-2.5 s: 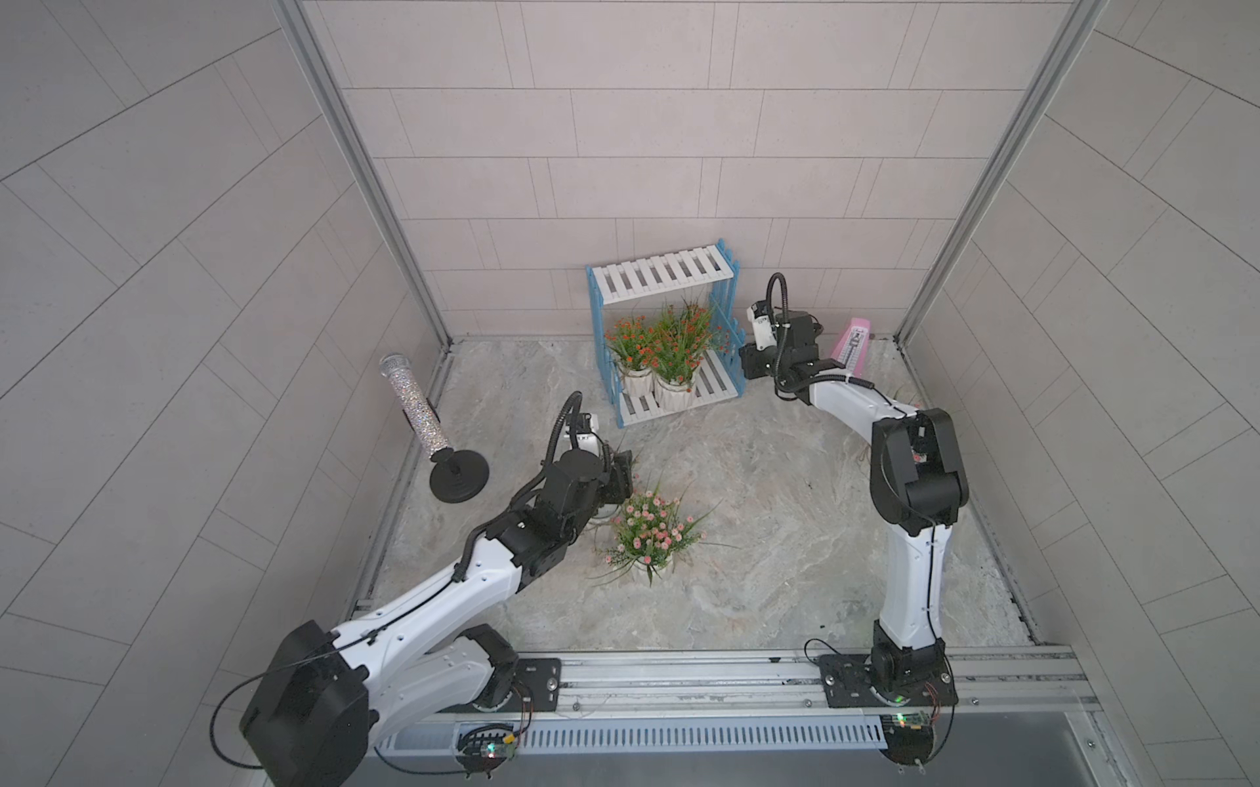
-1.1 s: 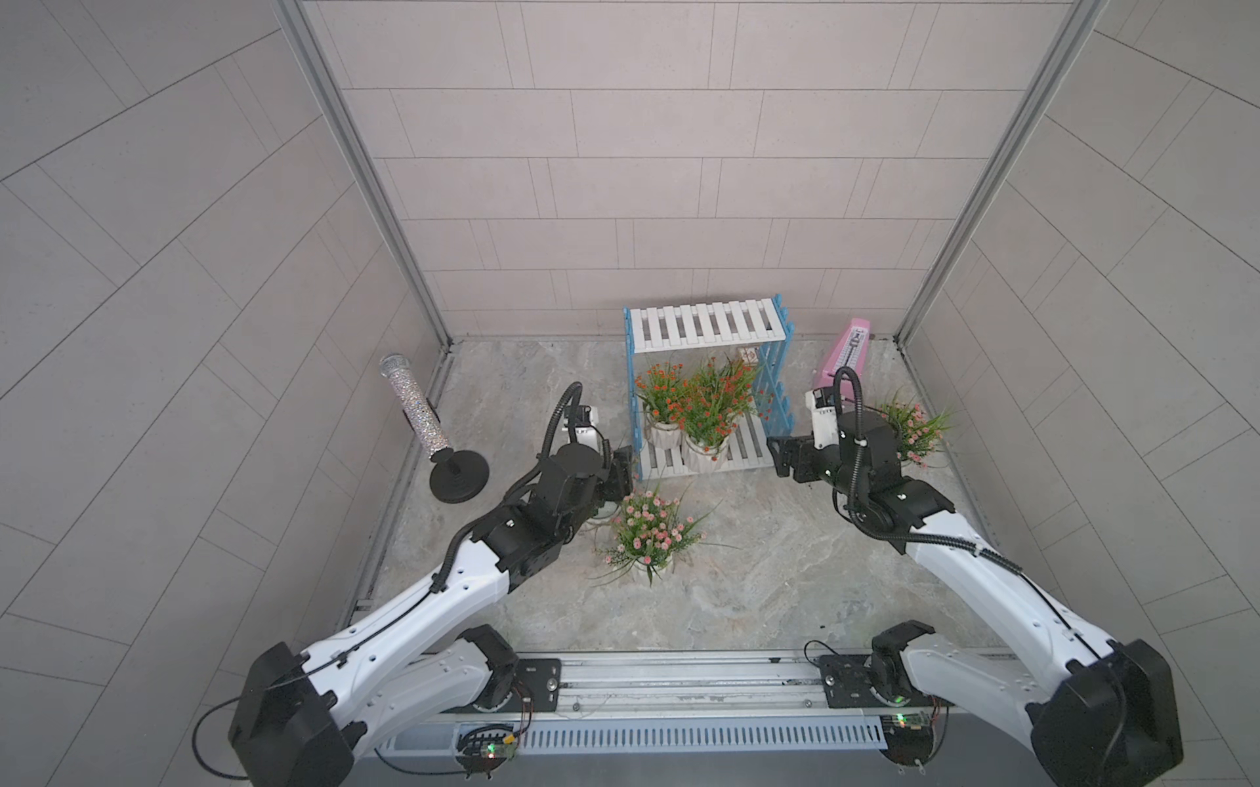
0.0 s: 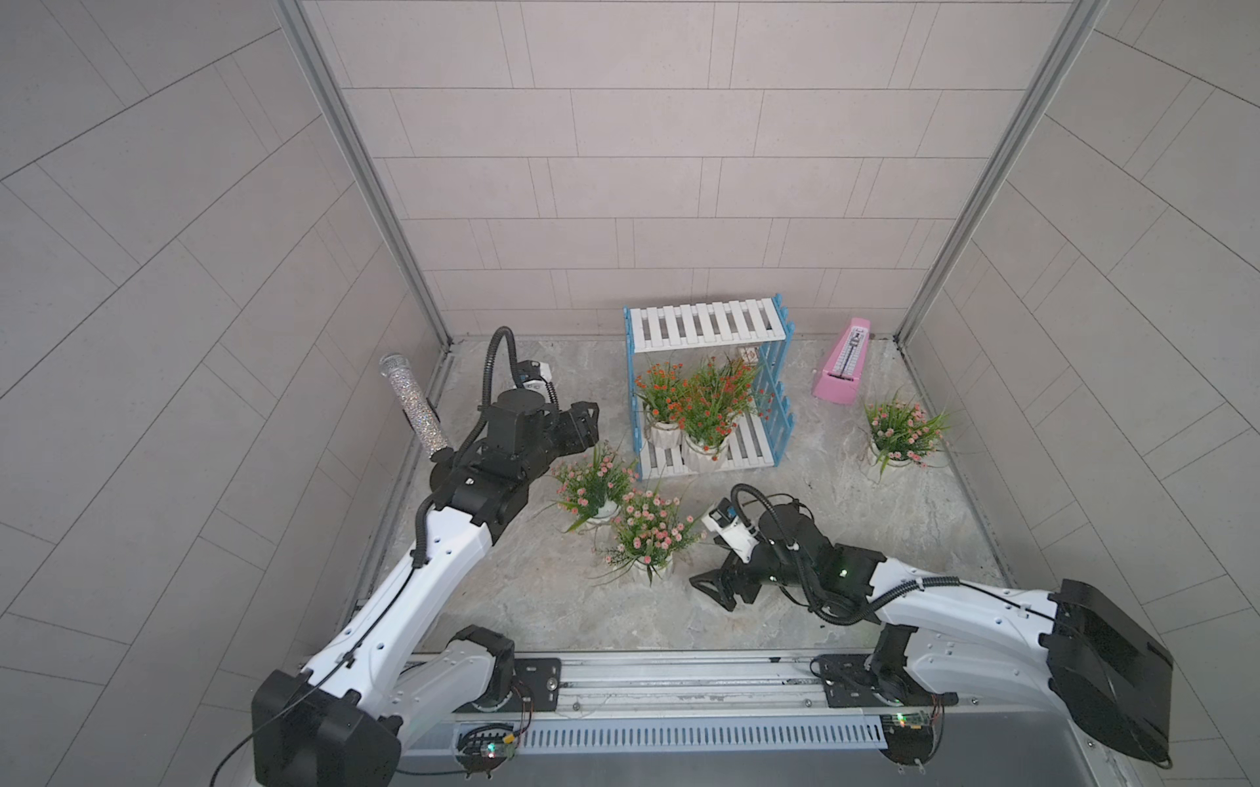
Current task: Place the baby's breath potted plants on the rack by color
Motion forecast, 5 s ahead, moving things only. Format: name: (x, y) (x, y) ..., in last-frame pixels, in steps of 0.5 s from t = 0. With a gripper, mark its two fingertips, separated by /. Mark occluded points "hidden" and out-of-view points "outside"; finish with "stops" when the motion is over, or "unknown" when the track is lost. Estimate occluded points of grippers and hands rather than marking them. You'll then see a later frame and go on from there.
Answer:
pink flower potted plant: (652, 533) (643, 531) (634, 529) (626, 526) (620, 523) (645, 528) (681, 441) (738, 303) (745, 266) (754, 266) (760, 269)
left gripper: (595, 405)/(596, 435) (591, 407)/(593, 437) (589, 409)/(591, 439) (589, 409)/(591, 439) (589, 409)/(591, 439) (589, 409)/(591, 439) (589, 409)/(591, 439) (587, 417)/(589, 447) (593, 430)/(593, 461) stops
right gripper: (713, 553)/(689, 580) (681, 549)/(659, 577) (652, 544)/(630, 573) (640, 540)/(617, 565) (630, 537)/(606, 559) (653, 542)/(629, 559) (686, 461)/(661, 474) (736, 324)/(710, 330) (743, 286)/(717, 290) (752, 283)/(727, 286) (758, 283)/(731, 285)

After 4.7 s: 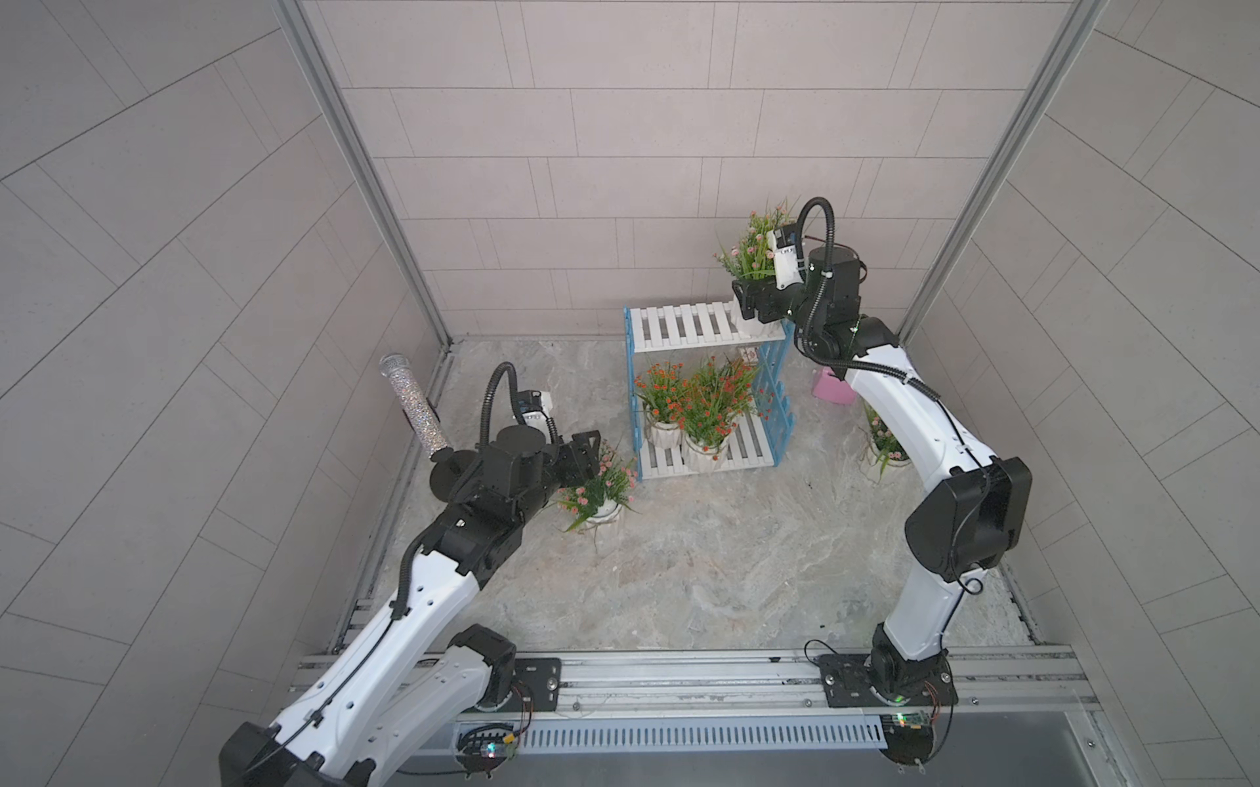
left gripper: (598, 433)/(596, 464) (601, 435)/(598, 466) (601, 435)/(598, 466) (601, 435)/(598, 466) (602, 435)/(600, 466) (609, 436)/(606, 469) (636, 460)/(644, 481) (670, 490)/(693, 497) (676, 493)/(701, 500) stops
right gripper: (758, 283)/(732, 285) (758, 283)/(730, 285) (760, 282)/(729, 282) (762, 266)/(733, 268) (788, 232)/(787, 273) (841, 285)/(840, 329) (852, 368)/(844, 403) (836, 431)/(826, 461) (845, 430)/(834, 458) (857, 426)/(845, 452) (866, 421)/(852, 446)

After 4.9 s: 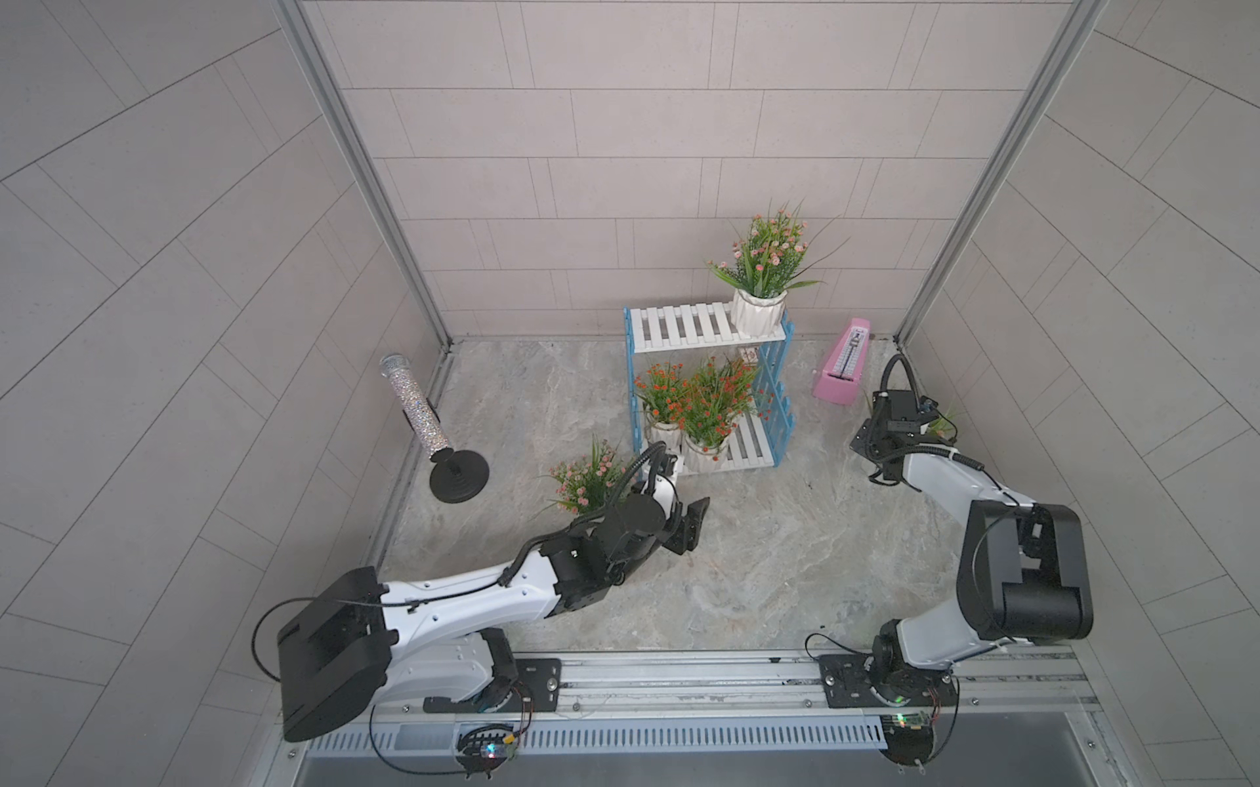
pink flower potted plant: (910, 433) (908, 427) (906, 425) (909, 422) (913, 423) (912, 423) (911, 416) (910, 411) (916, 405) (911, 410) (871, 432)
right gripper: (866, 423)/(853, 449) (864, 414)/(851, 438) (864, 410)/(850, 433) (872, 409)/(859, 433) (869, 419)/(856, 444) (864, 418)/(851, 443) (873, 403)/(860, 426) (870, 399)/(856, 423) (878, 395)/(864, 419) (878, 398)/(864, 423) (850, 422)/(838, 448)

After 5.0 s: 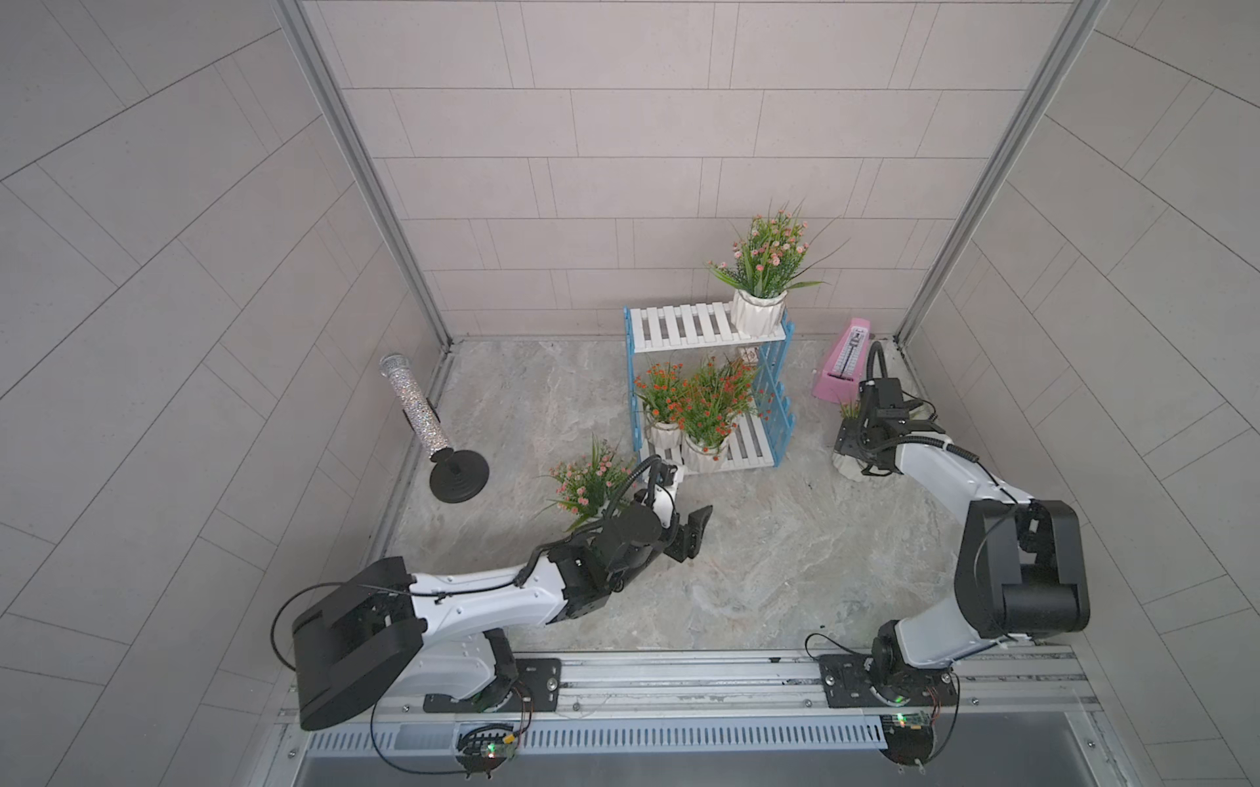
pink flower potted plant: (866, 435) (856, 451) (854, 451) (854, 451) (856, 446) (852, 440) (844, 445) (833, 476) (800, 498) (772, 510) (765, 512)
left gripper: (681, 498)/(713, 506) (675, 500)/(707, 506) (665, 500)/(697, 506) (664, 501)/(696, 507) (664, 502)/(695, 508) (664, 502)/(696, 510) (665, 504)/(697, 510) (666, 505)/(697, 513) (668, 519)/(700, 528) (676, 530)/(706, 542) (692, 538)/(719, 557)
right gripper: (847, 425)/(835, 451) (805, 478)/(803, 514) (799, 492)/(797, 527) (799, 471)/(795, 502) (809, 450)/(802, 479) (814, 434)/(806, 463) (814, 435)/(807, 463) (803, 470)/(799, 502) (769, 500)/(771, 534) (751, 512)/(761, 548) (794, 478)/(803, 519)

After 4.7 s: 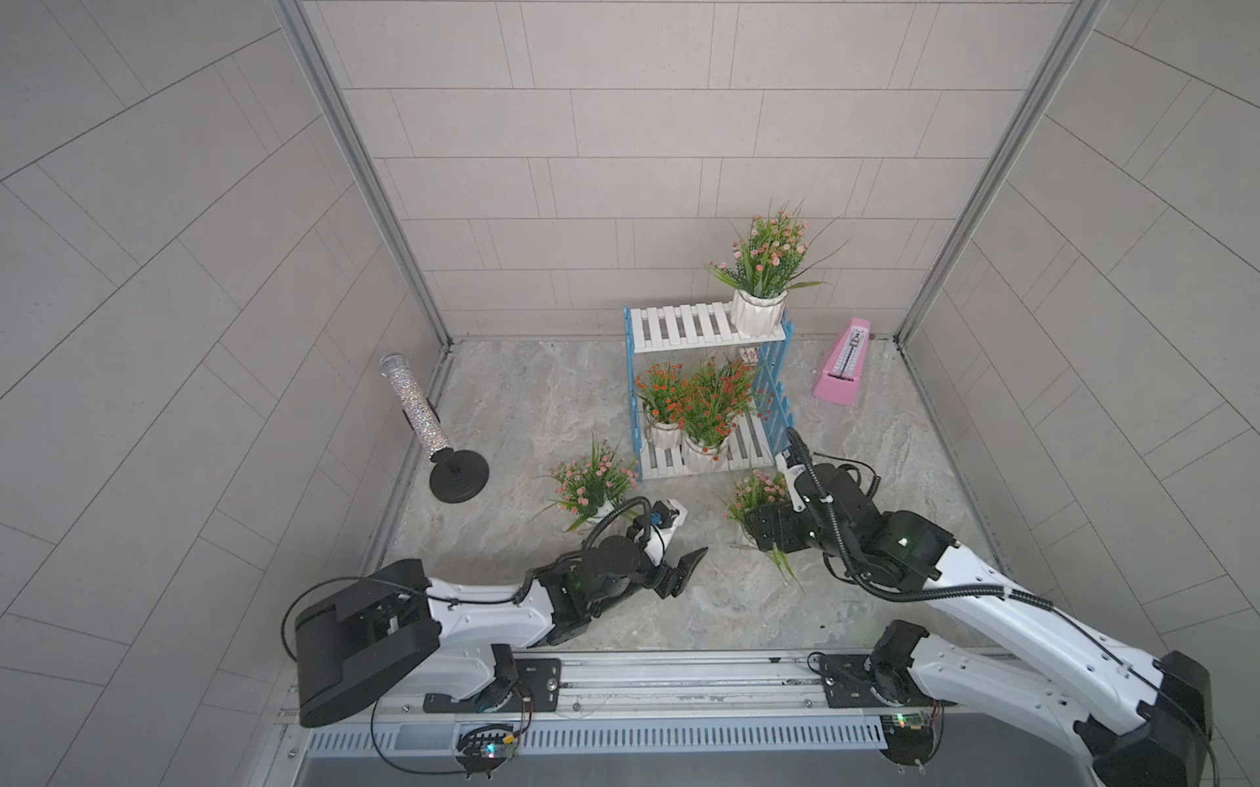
left gripper: (679, 533)/(709, 547) (699, 541)/(724, 563) (728, 547)/(748, 576) (737, 539)/(758, 566) (746, 531)/(768, 555) (752, 527)/(774, 552) (755, 527)/(777, 554) (754, 534)/(773, 560) (751, 538)/(769, 564) (739, 542)/(756, 567) (733, 526)/(752, 551)
right gripper: (748, 514)/(760, 549) (817, 460)/(825, 504) (831, 486)/(825, 517) (826, 488)/(820, 520) (821, 491)/(815, 522) (817, 493)/(812, 524) (814, 495)/(810, 525) (810, 496)/(806, 527) (812, 493)/(808, 526) (816, 493)/(816, 527) (819, 492)/(819, 525)

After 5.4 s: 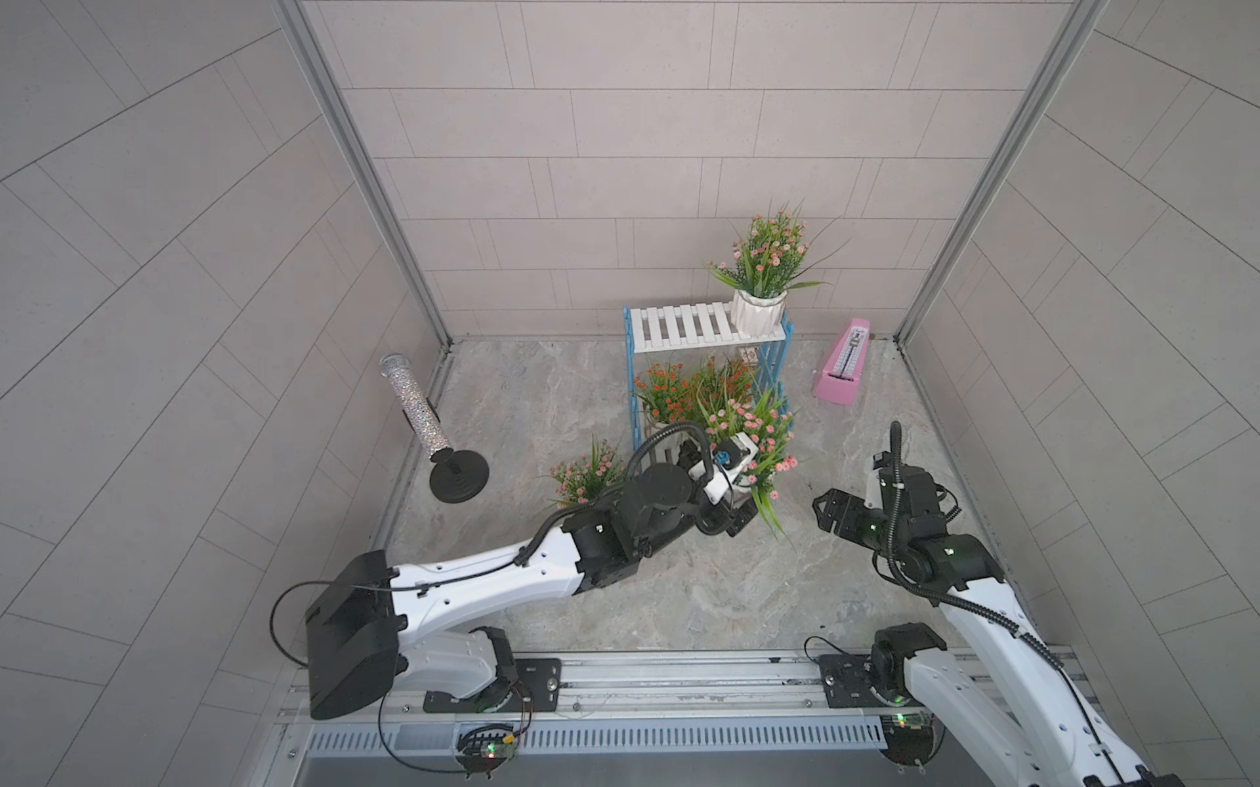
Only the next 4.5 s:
pink flower potted plant: (748, 445) (713, 340) (693, 284) (695, 280) (701, 283) stops
left gripper: (736, 482)/(760, 504) (705, 376)/(729, 393) (686, 315)/(712, 327) (687, 307)/(713, 319) (692, 307)/(719, 319) (695, 307)/(722, 317) (696, 299)/(732, 309) (698, 289)/(734, 298) (681, 279)/(712, 286) (626, 283)/(652, 275)

